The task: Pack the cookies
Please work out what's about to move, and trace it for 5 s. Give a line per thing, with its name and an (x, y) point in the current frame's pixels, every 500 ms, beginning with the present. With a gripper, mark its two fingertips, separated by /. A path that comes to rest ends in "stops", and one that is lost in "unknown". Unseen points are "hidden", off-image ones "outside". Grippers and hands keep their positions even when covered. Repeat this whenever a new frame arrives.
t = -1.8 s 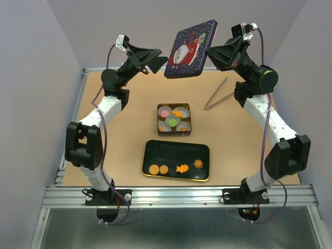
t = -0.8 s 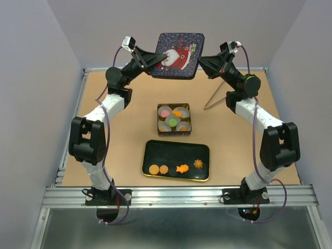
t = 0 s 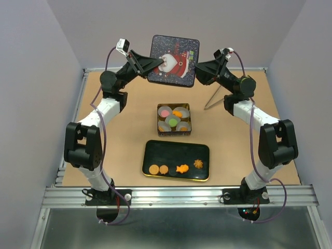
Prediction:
Santa tin lid: (173, 61) (171, 73) (169, 86) (171, 102) (172, 115) (172, 122) (172, 123) (172, 122) (173, 118) (174, 115) (175, 114)
robot's left gripper: (163, 60)/(162, 59) (160, 74)/(160, 73) (161, 90)/(161, 86) (159, 105)/(163, 100) (154, 115)/(161, 109) (157, 108)/(164, 103) (150, 112)/(158, 107) (153, 118)/(160, 114) (156, 114)/(163, 110) (160, 103)/(166, 99) (160, 104)/(166, 101)
robot's right gripper: (195, 63)/(190, 67) (187, 73)/(186, 75) (184, 87)/(184, 89) (184, 100)/(184, 101) (185, 113)/(185, 114) (185, 119)/(185, 120) (185, 119)/(185, 120) (184, 120)/(185, 121) (185, 118)/(186, 119) stops

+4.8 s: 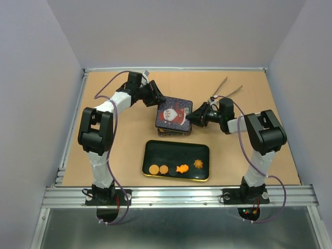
robot's left gripper: (160, 103)/(166, 99) (159, 107)/(165, 103) (159, 110)/(165, 106) (159, 110)/(165, 107) (158, 111)/(164, 107) (155, 111)/(162, 107) (150, 109)/(158, 105) (149, 118)/(156, 114) (150, 117)/(156, 114) (150, 118)/(155, 115) (150, 120)/(155, 117)
robot's right gripper: (186, 117)/(187, 121) (186, 114)/(188, 117) (187, 114)/(190, 118) (188, 114)/(191, 118) (188, 114)/(193, 119) (186, 114)/(191, 118) (185, 114)/(190, 118) (186, 114)/(190, 117) (193, 113)/(193, 113) (195, 115)/(195, 115) (191, 117)/(191, 117)

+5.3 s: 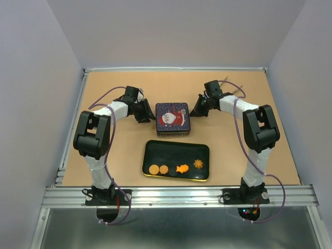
robot's left gripper: (150, 121)/(155, 119) (150, 121)/(155, 119) (148, 122)/(153, 119) (141, 117)/(146, 115) (133, 100)/(142, 97) (107, 77)/(124, 71) (103, 89)/(118, 80) (152, 115)/(158, 115) (159, 127)/(159, 127) stops
robot's right gripper: (189, 116)/(189, 116) (188, 117)/(188, 117) (188, 118)/(188, 118) (198, 113)/(198, 113) (201, 106)/(202, 106) (200, 97)/(207, 100) (197, 105)/(210, 111) (196, 110)/(209, 116) (196, 113)/(209, 119) stops

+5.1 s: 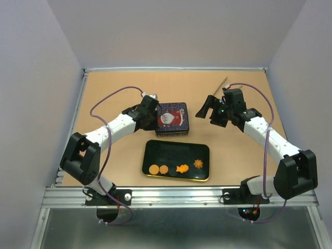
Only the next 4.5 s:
robot's left gripper: (157, 128)/(157, 128) (137, 95)/(156, 94) (104, 105)/(123, 99) (98, 119)/(114, 112) (102, 107)/(119, 103) (99, 115)/(115, 112) stops
robot's right gripper: (196, 115)/(209, 122) (197, 112)/(210, 117) (200, 109)/(214, 113) (208, 110)/(221, 113) (209, 110)/(223, 113) (206, 116)/(220, 119) (213, 109)/(229, 114) (228, 124)/(245, 128) (231, 125)/(247, 129) (226, 120)/(242, 121)

